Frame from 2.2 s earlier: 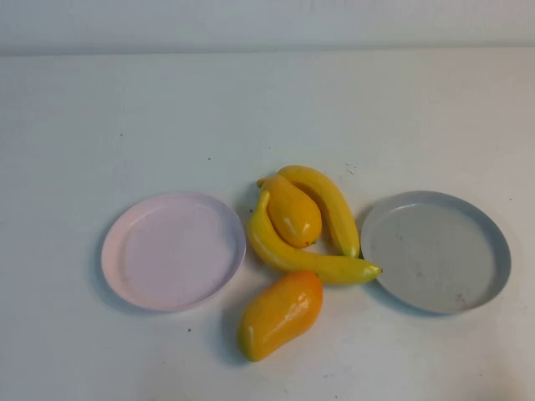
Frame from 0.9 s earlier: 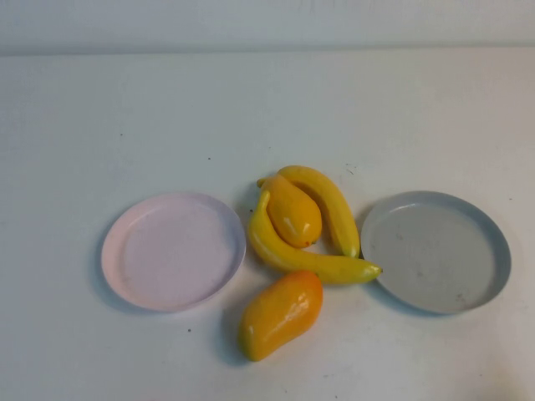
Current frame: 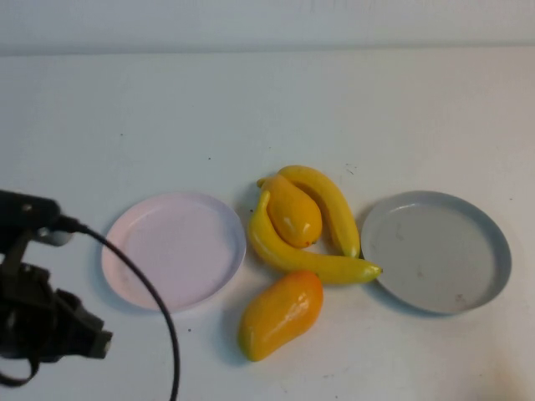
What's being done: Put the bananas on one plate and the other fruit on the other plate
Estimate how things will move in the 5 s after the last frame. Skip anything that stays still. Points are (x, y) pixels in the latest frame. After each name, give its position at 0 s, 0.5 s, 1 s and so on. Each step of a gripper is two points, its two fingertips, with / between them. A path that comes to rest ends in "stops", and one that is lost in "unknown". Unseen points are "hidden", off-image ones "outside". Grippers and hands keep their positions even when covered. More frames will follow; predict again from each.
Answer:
orange-tinted mango: (281, 314) (281, 314) (281, 314) (281, 314) (279, 311) (276, 307) (176, 229) (156, 234) (136, 240) (140, 241) (140, 241)
robot's left gripper: (88, 332)/(88, 332) (236, 301)/(236, 301) (269, 275)/(305, 317) (275, 273)/(308, 319) (269, 288)/(301, 332) (267, 286)/(297, 322) (164, 209)/(201, 233) (134, 222)/(174, 237) (118, 220)/(166, 240) (201, 173)/(251, 190) (284, 203)/(333, 217)

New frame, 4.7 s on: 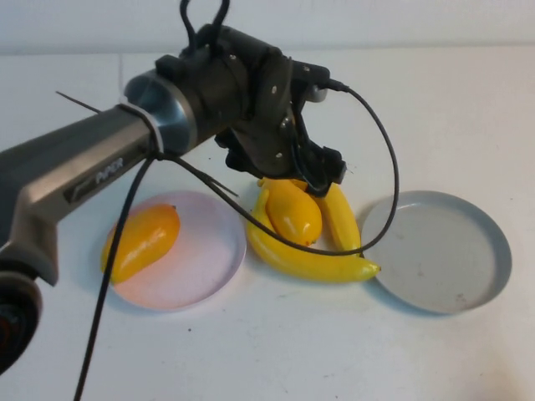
yellow mango: (293, 211) (293, 210) (297, 206) (295, 206) (298, 201) (301, 199) (302, 199) (302, 199) (302, 199) (301, 200) (297, 205)
robot's left gripper: (265, 171)/(316, 187) (283, 202)/(333, 216) (277, 189)/(327, 205) (274, 211)/(323, 227) (278, 213)/(322, 236) (282, 193)/(328, 215) (296, 170)/(310, 214) (284, 158)/(277, 202) (296, 180)/(282, 222) (311, 171)/(296, 215) (302, 184)/(291, 226)

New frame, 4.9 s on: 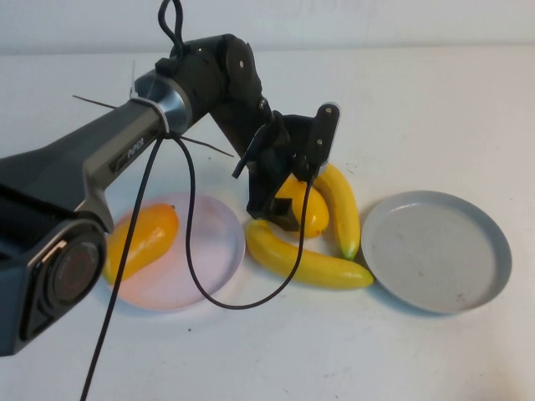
orange-tinted mango: (140, 241) (137, 242) (135, 242) (135, 242) (135, 242) (135, 242) (135, 242) (135, 242) (135, 242) (133, 242) (128, 238)
yellow mango: (298, 204) (294, 209) (296, 209) (301, 205) (302, 206) (302, 207) (302, 208) (286, 169) (234, 185) (177, 245) (175, 262)
green-tipped banana: (337, 198) (337, 198) (343, 195) (351, 191) (354, 189) stops
robot's left gripper: (306, 182)/(294, 224) (291, 181)/(285, 223) (292, 187)/(287, 228) (300, 187)/(301, 219) (299, 160)/(308, 186) (305, 170)/(313, 212) (295, 201)/(302, 239) (288, 167)/(303, 198) (218, 184)/(252, 205) (155, 243)/(190, 265) (151, 241)/(197, 268)

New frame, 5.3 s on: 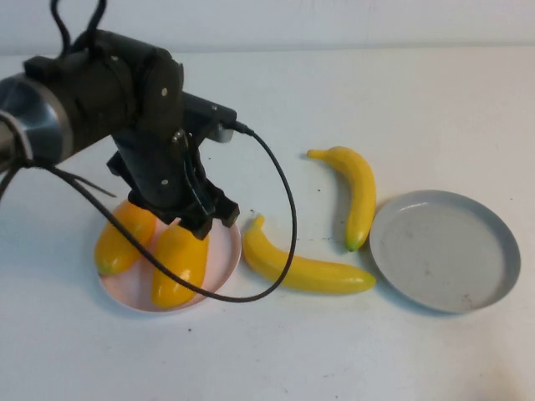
robot's left gripper: (175, 220)/(200, 232) (167, 223)/(167, 223) (160, 224)/(161, 224) (37, 272)/(37, 272) outside outside stops
robot's right gripper: outside outside outside outside outside outside outside outside outside outside (497, 274)/(497, 274)

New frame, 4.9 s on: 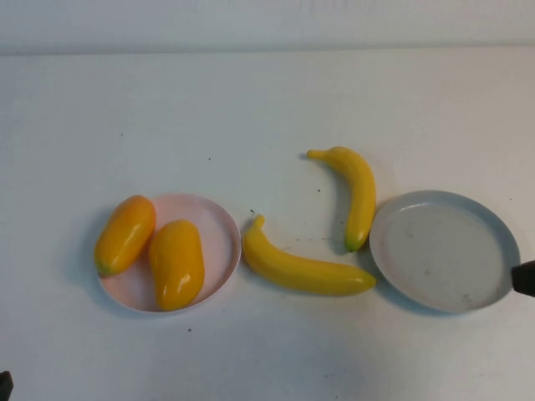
yellow banana: (298, 267) (298, 267) (298, 267) (298, 267) (306, 253) (351, 211) (470, 230) (467, 242) (465, 251) stops
green-tipped banana: (356, 189) (356, 189) (356, 189) (356, 189) (356, 189) (356, 189) (356, 189) (356, 189) (356, 189) (356, 189) (366, 173)
robot's right gripper: (525, 279)/(525, 279) (369, 281)/(371, 279) (304, 278)/(317, 249) (305, 291)/(317, 263) (308, 290)/(316, 268) (344, 220)/(368, 211) (448, 256)/(475, 253) (436, 260)/(473, 256) (351, 171)/(385, 166) (341, 183)/(373, 177) (346, 179)/(367, 175)

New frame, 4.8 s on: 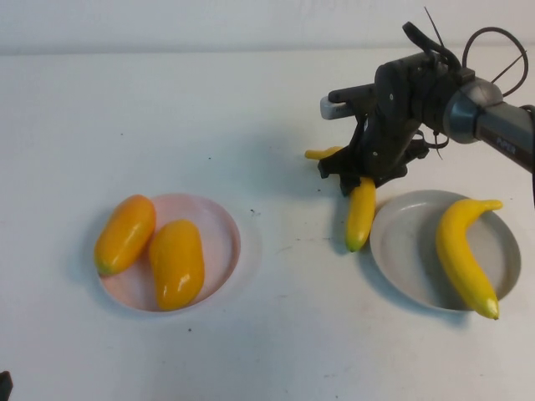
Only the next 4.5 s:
green-tipped banana: (355, 189) (382, 150) (423, 231) (426, 255) stops
robot's right gripper: (346, 191)/(370, 186) (372, 148)/(397, 146) (413, 228)/(439, 227) (412, 235)/(451, 233) outside outside outside outside outside outside

